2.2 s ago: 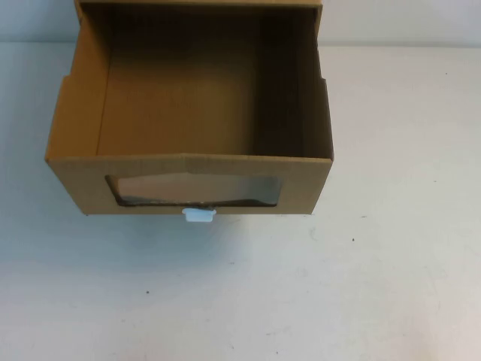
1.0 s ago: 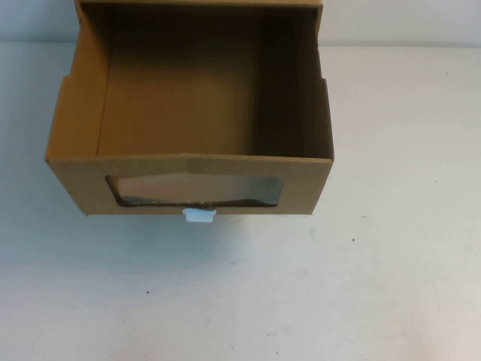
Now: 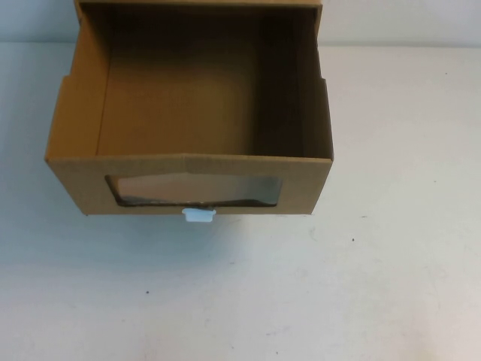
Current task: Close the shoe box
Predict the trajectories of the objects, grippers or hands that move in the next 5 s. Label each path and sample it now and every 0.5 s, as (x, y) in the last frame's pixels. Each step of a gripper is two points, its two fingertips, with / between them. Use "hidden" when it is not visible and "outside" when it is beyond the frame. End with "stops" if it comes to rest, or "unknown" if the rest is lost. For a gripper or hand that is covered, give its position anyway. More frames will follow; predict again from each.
right gripper: outside outside outside outside outside outside outside outside (375, 203)/(379, 222) (280, 194)/(287, 205) (184, 185)/(196, 188)

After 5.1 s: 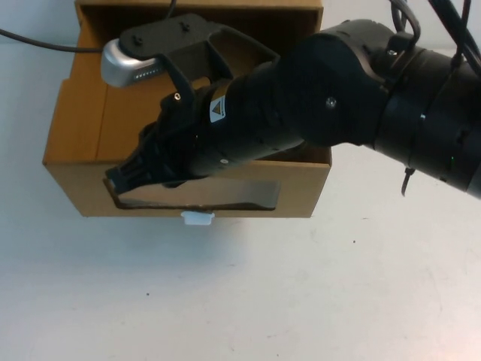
brown cardboard shoe box drawer: (192, 113) (192, 103) (193, 92) (193, 82) (195, 78) (196, 73) (198, 62) (199, 57) (200, 53) (201, 48) (201, 48)
right gripper: (165, 183)/(177, 185) (173, 163)/(186, 165) (181, 143)/(194, 145) (189, 123)/(203, 125) (216, 112)/(235, 110) (236, 99)/(259, 94) (231, 73)/(253, 71) (229, 60)/(252, 60) (228, 47)/(250, 48) (227, 35)/(248, 37) (234, 32)/(254, 32)

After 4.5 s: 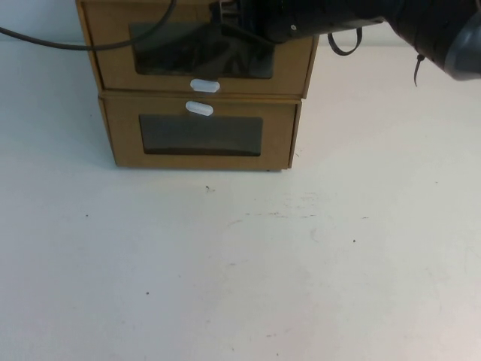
right gripper: (227, 35)/(248, 37) (234, 32)/(254, 32) (355, 96)/(366, 110) outside outside (475, 296)/(467, 310) (477, 308)/(471, 321) (479, 319)/(475, 332) outside outside outside

